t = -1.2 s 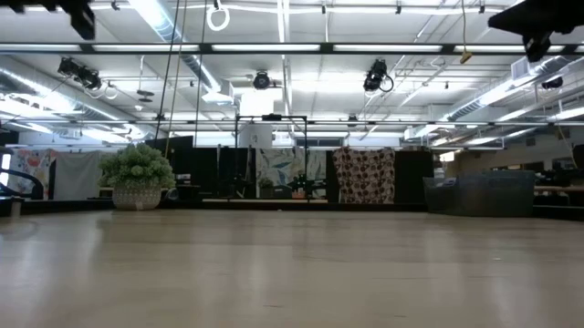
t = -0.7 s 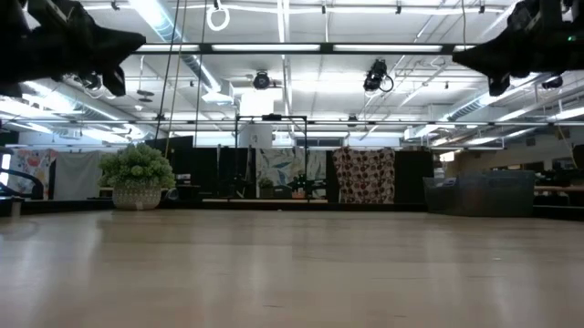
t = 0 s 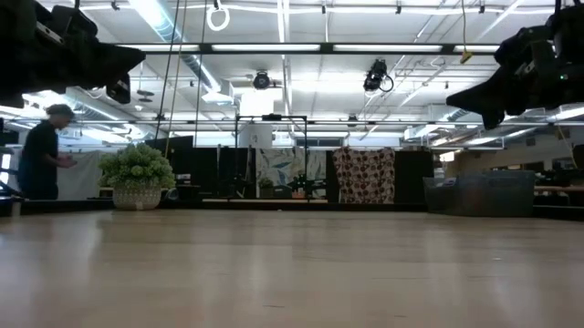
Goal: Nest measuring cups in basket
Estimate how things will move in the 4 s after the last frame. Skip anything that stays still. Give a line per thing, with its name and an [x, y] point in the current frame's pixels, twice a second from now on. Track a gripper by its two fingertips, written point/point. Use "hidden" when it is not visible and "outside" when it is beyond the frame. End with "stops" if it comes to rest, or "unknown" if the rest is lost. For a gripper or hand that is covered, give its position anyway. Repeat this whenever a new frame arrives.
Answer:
robot's left gripper: [146, 57]/[146, 56] [147, 81]/[147, 80] [148, 75]/[147, 73] stops

